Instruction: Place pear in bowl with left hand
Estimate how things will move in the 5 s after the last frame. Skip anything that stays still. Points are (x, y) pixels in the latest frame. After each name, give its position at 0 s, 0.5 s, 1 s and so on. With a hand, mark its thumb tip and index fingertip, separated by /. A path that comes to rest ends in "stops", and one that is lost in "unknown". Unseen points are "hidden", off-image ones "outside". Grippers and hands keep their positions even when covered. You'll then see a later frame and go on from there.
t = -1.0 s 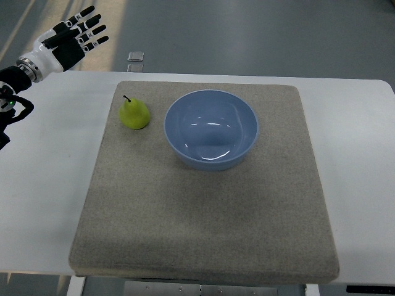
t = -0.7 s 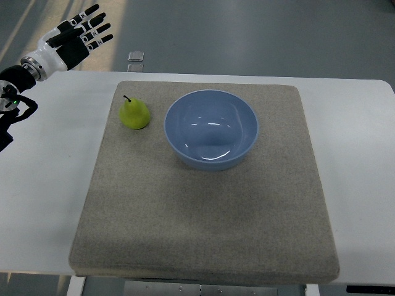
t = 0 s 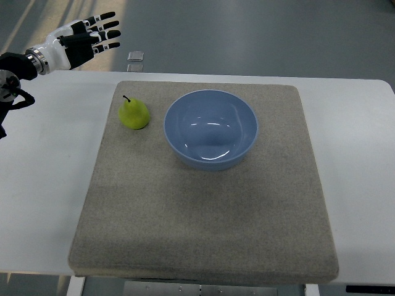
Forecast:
green pear: (134, 114) (134, 114) (134, 114) (134, 114) (135, 108) (138, 92) (140, 76) (177, 98) (201, 120) (206, 139) (203, 143)
black and white robot hand: (120, 33)/(115, 14) (126, 74)/(132, 33) (127, 98)/(152, 58) (129, 120)/(160, 85) (133, 126)/(162, 94) (136, 112)/(162, 84) (139, 98)/(161, 75) (173, 120)/(198, 99) (194, 142)/(223, 122) (188, 132)/(232, 94) (177, 82)/(206, 25)

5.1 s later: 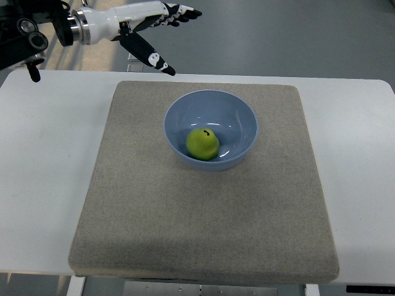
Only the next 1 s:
black and white robot hand: (175, 74)/(201, 14) (127, 14)/(147, 2) (122, 39)/(116, 18)

